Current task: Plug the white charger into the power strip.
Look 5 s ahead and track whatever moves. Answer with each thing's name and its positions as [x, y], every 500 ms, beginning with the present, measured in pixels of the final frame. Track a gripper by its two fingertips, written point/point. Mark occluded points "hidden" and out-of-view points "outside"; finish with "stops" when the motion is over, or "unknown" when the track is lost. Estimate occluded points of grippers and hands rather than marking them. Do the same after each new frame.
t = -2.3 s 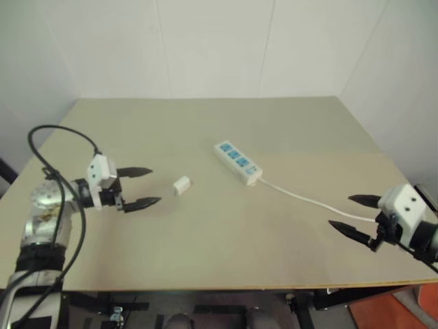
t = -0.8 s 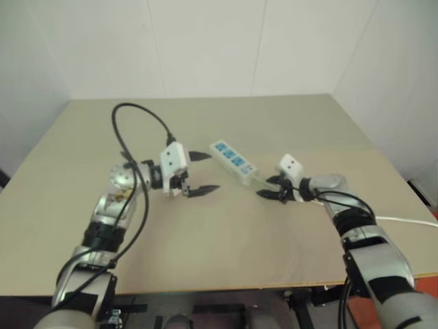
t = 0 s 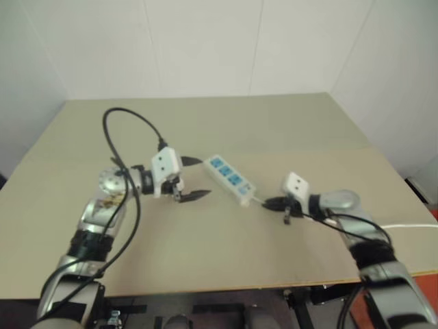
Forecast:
white power strip with blue sockets: [230, 180] [241, 190] [242, 191] [242, 191] [242, 191] [241, 191] [241, 191] [241, 191] [239, 194] [234, 200] [230, 204]
left gripper: [203, 161]/[211, 191] [197, 160]/[205, 190] [193, 160]/[201, 189] [194, 159]/[202, 187] [194, 160]/[202, 189] [193, 161]/[201, 190] [193, 160]/[201, 190] [194, 162]/[202, 191] [188, 162]/[199, 188] [171, 160]/[193, 179] [156, 160]/[187, 174]
right gripper: [264, 202]/[261, 205] [279, 209]/[276, 216] [288, 190]/[276, 210] [276, 187]/[258, 204] [265, 189]/[248, 204] [262, 191]/[246, 206] [262, 192]/[245, 207] [263, 192]/[245, 206] [261, 194]/[245, 208] [258, 198]/[242, 215] [255, 202]/[240, 221]

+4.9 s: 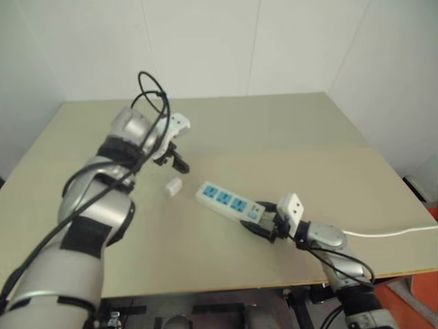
white power strip with blue sockets: [230, 204] [229, 205] [229, 205] [229, 206] [228, 211] [224, 220] [214, 225] [205, 229] stops
white charger: [173, 187] [173, 187] [173, 187] [173, 187] [182, 172] [199, 158] [211, 178] [223, 198] [220, 217] [219, 220] [218, 222]
left gripper: [157, 158]/[188, 172] [157, 168]/[186, 182] [157, 176]/[186, 191] [163, 181]/[185, 193] [182, 165]/[192, 173] [206, 150]/[210, 156] [220, 169]/[222, 177] [235, 189]/[234, 198] [231, 210]/[230, 218] [230, 212]/[228, 221] [230, 214]/[228, 223]
right gripper: [255, 202]/[240, 221] [254, 203]/[239, 222] [253, 204]/[238, 223] [253, 204]/[237, 223] [253, 208]/[239, 228] [249, 213]/[238, 237] [239, 214]/[232, 239] [230, 215]/[226, 242] stops

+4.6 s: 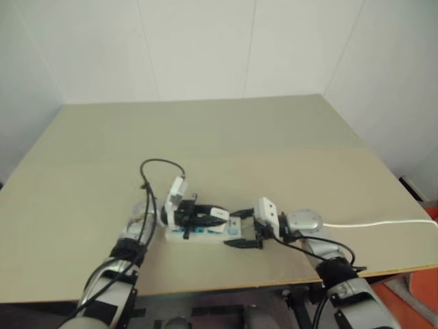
white power strip with blue sockets: [203, 230] [203, 230] [196, 230] [195, 229] [194, 229] [195, 229] [195, 230] [195, 230] [198, 228] [201, 228] [202, 228]
white charger: [218, 220] [218, 222] [210, 222] [206, 222] [205, 223] [206, 225] [206, 225] [206, 225] [209, 224] [212, 223] [213, 223]
left gripper: [229, 212]/[228, 221] [230, 215]/[229, 223] [220, 213]/[220, 224] [212, 211]/[214, 224] [211, 214]/[213, 226] [211, 216]/[214, 229] [209, 217]/[212, 231] [207, 214]/[206, 237] [182, 196]/[181, 224] [161, 184]/[161, 211] [155, 191]/[155, 219]
right gripper: [229, 215]/[223, 242] [228, 215]/[222, 242] [221, 215]/[216, 242] [219, 215]/[215, 242] [219, 215]/[215, 242] [220, 216]/[215, 242] [220, 216]/[215, 243] [220, 216]/[215, 243] [224, 216]/[219, 244] [249, 211]/[248, 241] [284, 208]/[286, 242]

